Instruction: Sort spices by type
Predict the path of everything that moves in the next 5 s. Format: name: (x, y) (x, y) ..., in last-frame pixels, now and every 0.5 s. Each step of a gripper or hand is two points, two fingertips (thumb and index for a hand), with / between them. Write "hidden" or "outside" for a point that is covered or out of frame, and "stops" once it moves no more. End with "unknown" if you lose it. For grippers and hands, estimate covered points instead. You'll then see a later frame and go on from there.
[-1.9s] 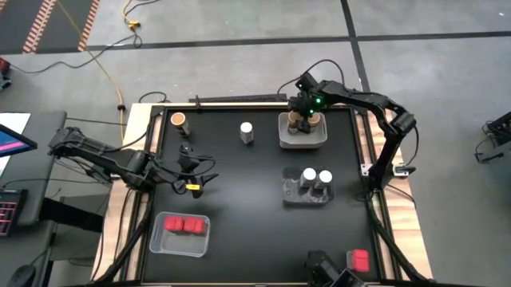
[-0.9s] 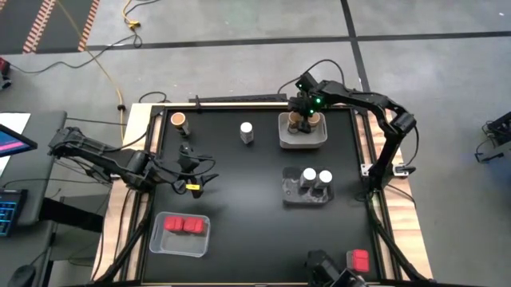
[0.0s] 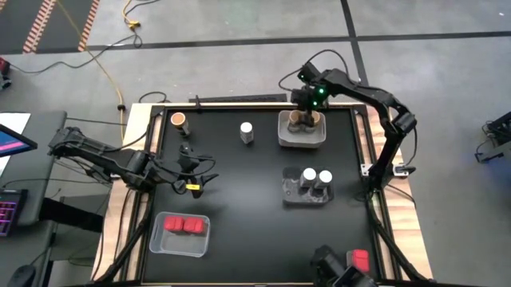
human hand: outside outside outside outside outside outside outside (235, 280)/(213, 277) (240, 276)/(221, 270) stops
robot's left gripper: (213, 158)/(219, 174) (213, 158)/(218, 174) (213, 158)/(219, 174) (214, 162)/(219, 178) (217, 156)/(222, 171) (237, 131)/(241, 146) (251, 119)/(250, 135) (251, 123)/(242, 136) (251, 126)/(240, 136) stops
robot's right gripper: (294, 125)/(295, 111) (301, 111)/(308, 97) (313, 129)/(327, 117) (308, 162)/(324, 149) (316, 187)/(332, 174) (329, 183)/(342, 167) (333, 175)/(343, 161) (332, 164)/(344, 154) (332, 160)/(345, 151) stops

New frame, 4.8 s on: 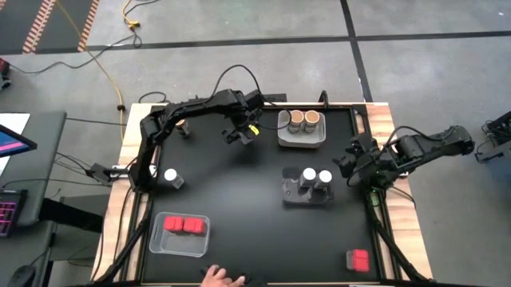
white-capped spice jar: (247, 133) (245, 134) (244, 135) (260, 138) (279, 152) (286, 169) (286, 176) (287, 178) (288, 181) (292, 179) (298, 174)
robot's left gripper: (253, 128)/(243, 137) (250, 130)/(243, 137) (248, 130)/(243, 138) (253, 126)/(254, 136) (283, 148)/(285, 160) (285, 164)/(286, 177) (281, 173)/(282, 185) stops
robot's right gripper: (332, 159)/(345, 150) (332, 159)/(345, 150) (331, 159)/(345, 151) (332, 159)/(345, 151) (332, 164)/(345, 153) (332, 168)/(344, 156) (329, 173)/(338, 159) (302, 186)/(306, 165) (283, 194)/(286, 173) (281, 193)/(282, 179) (282, 192)/(283, 180)

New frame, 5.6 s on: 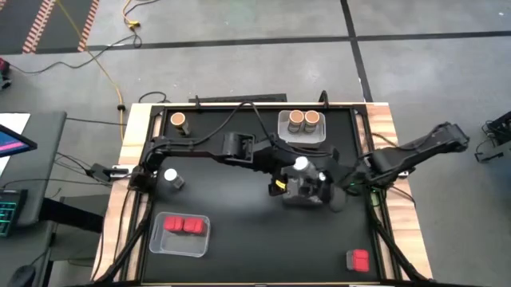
white-capped spice jar: (306, 168) (324, 165) (325, 167) (316, 162) (298, 165) (294, 165) (291, 165) (288, 165) stops
robot's left gripper: (290, 160)/(293, 176) (309, 168)/(311, 184) (284, 157)/(286, 171) (283, 154)/(285, 168) (286, 160)/(285, 176) (287, 162)/(286, 177) (287, 159)/(287, 173) (287, 158)/(287, 172) (286, 162)/(286, 175) stops
robot's right gripper: (303, 181)/(306, 170) (322, 177)/(326, 166) (323, 178)/(326, 167) (313, 174)/(316, 163) (294, 177)/(298, 165) (289, 177)/(290, 165) (288, 176)/(288, 164) (281, 178)/(282, 165) stops

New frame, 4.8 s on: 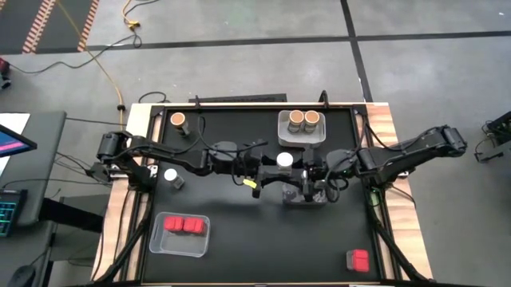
robot's right gripper: (281, 181)/(283, 168) (285, 181)/(285, 167) (291, 181)/(293, 166) (317, 161)/(317, 147) (299, 149)/(301, 132) (284, 172)/(283, 154) (283, 175)/(282, 157) (283, 172)/(282, 154) (285, 172)/(284, 155) (283, 175)/(282, 158) (282, 177)/(281, 160)

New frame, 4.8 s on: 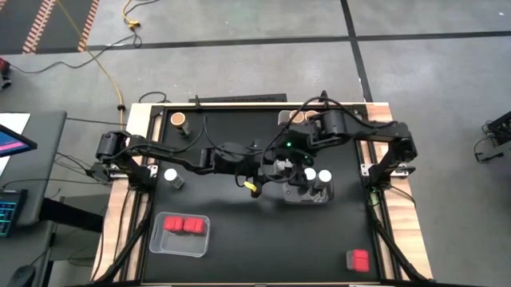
white-capped spice jar: (282, 170) (282, 170) (282, 170) (282, 170) (283, 170) (294, 171) (313, 180) (317, 183) (321, 187) stops
robot's right gripper: (282, 175)/(281, 158) (282, 179)/(280, 162) (281, 179)/(279, 162) (281, 176)/(280, 164) (282, 177)/(280, 164) (293, 174)/(292, 160) (321, 184)/(321, 170) (324, 199)/(323, 185) stops

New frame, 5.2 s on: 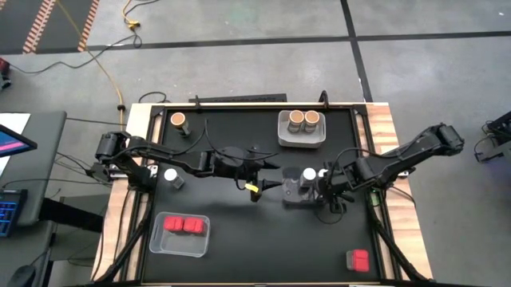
robot's right gripper: (323, 199)/(321, 187) (323, 199)/(322, 186) (323, 199)/(322, 186) (323, 199)/(322, 186) (323, 199)/(322, 186) (323, 199)/(322, 186) (322, 199)/(321, 186) (321, 199)/(320, 186) (319, 201)/(317, 186) (316, 200)/(314, 184) (331, 174)/(339, 162)

